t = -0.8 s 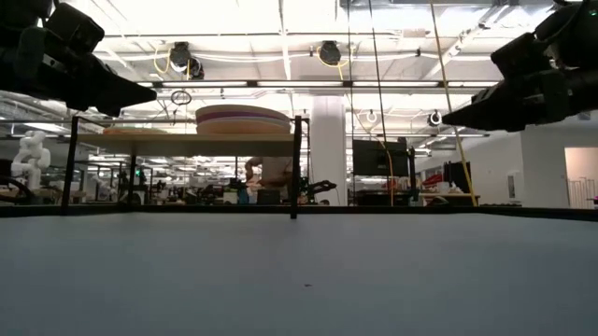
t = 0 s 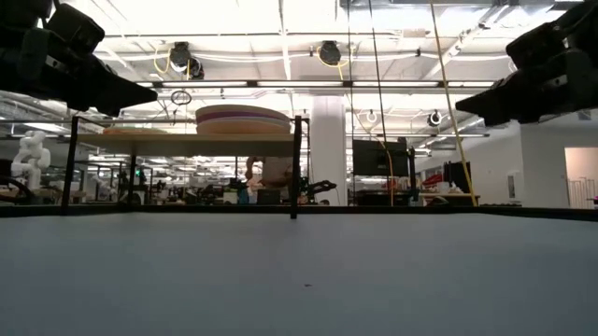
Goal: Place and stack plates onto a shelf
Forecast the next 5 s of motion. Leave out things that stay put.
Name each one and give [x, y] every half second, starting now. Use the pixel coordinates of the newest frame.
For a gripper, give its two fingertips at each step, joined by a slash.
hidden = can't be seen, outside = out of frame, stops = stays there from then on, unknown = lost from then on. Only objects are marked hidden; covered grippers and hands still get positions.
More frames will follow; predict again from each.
robot's left gripper: [156, 96]/[156, 96] [156, 96]/[156, 96] [150, 91]/[150, 91] [134, 67]/[134, 67] [130, 72]/[130, 72] [139, 79]/[139, 79] stops
robot's right gripper: [457, 118]/[457, 118] [469, 103]/[469, 103] stops

